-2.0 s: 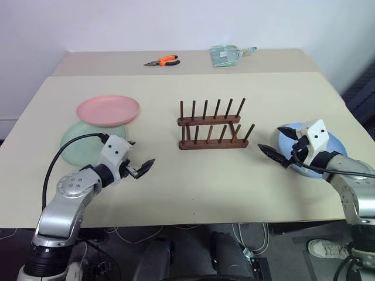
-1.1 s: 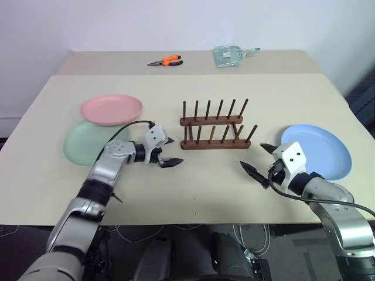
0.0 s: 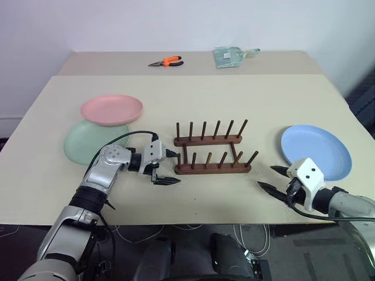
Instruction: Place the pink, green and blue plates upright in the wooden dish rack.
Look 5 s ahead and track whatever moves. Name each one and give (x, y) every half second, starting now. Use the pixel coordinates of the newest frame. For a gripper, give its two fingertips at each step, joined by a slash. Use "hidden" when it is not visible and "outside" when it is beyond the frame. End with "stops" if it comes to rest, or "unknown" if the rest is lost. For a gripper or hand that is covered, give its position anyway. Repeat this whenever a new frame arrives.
wooden dish rack: (212, 150) (211, 142) (213, 130) (213, 126) stops
pink plate: (109, 111) (109, 111) (109, 111) (109, 111) (109, 111) (109, 111) (122, 77) (217, 70) (217, 77) (231, 87) (244, 97)
left gripper: (179, 155)/(181, 180) (173, 154)/(177, 168) (171, 144)/(177, 153) (135, 127)/(150, 137) (109, 116)/(117, 124) (96, 109)/(97, 115) (111, 92)/(109, 96) (189, 76)/(187, 81) (164, 33)/(166, 40) (163, 73)/(171, 83) (162, 114)/(175, 127)
right gripper: (270, 167)/(257, 181) (253, 161)/(245, 171) (241, 148)/(231, 159) (236, 144)/(220, 164) (232, 142)/(216, 162) (227, 140)/(212, 160) (240, 123)/(223, 148) (213, 90)/(206, 119) (220, 100)/(222, 108) (241, 92)/(235, 101) (262, 85)/(248, 93)

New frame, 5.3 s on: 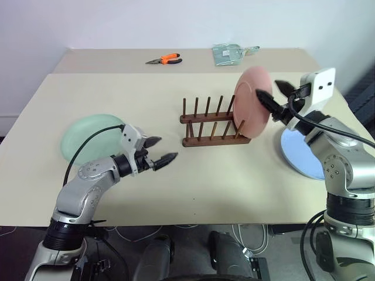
green plate: (94, 140) (94, 140) (107, 133) (157, 95) (189, 77) (203, 80) (217, 84) (223, 96) (222, 100) (222, 105) (222, 105)
blue plate: (313, 151) (313, 151) (313, 151) (313, 151) (313, 151) (313, 151) (313, 151) (315, 151) (318, 150) (321, 149) (270, 115)
left gripper: (162, 138)/(178, 153) (95, 141)/(102, 149) (82, 141)/(83, 146) (125, 95)/(125, 100) (152, 81)/(154, 88) (162, 110)/(167, 121) (171, 139)/(181, 154) (180, 149)/(191, 166) (190, 151)/(200, 168) (200, 152)/(210, 170) (174, 141)/(186, 156)
right gripper: (275, 80)/(255, 89) (230, 75)/(210, 104) (197, 86)/(181, 122) (190, 95)/(182, 125) (190, 101)/(191, 115) (205, 95)/(203, 104) (219, 90)/(215, 93) (237, 98)/(232, 100) (270, 125)/(267, 130) (304, 151)/(301, 159) (259, 109)/(256, 113)

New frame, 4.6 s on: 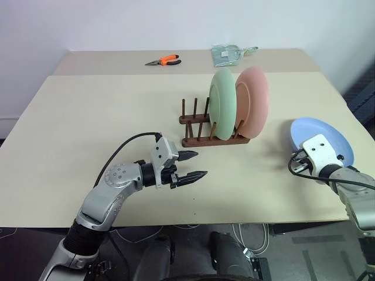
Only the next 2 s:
blue plate: (322, 146) (256, 107) (190, 68) (191, 92) (195, 105)
left gripper: (199, 153)/(208, 172) (168, 138)/(180, 152) (138, 122)/(152, 133) (141, 121)/(156, 132) (142, 122)/(158, 133)
right gripper: (304, 146)/(302, 154) (248, 99)/(244, 103) (192, 52)/(186, 53) (227, 44)/(214, 49) (291, 59)/(275, 67)

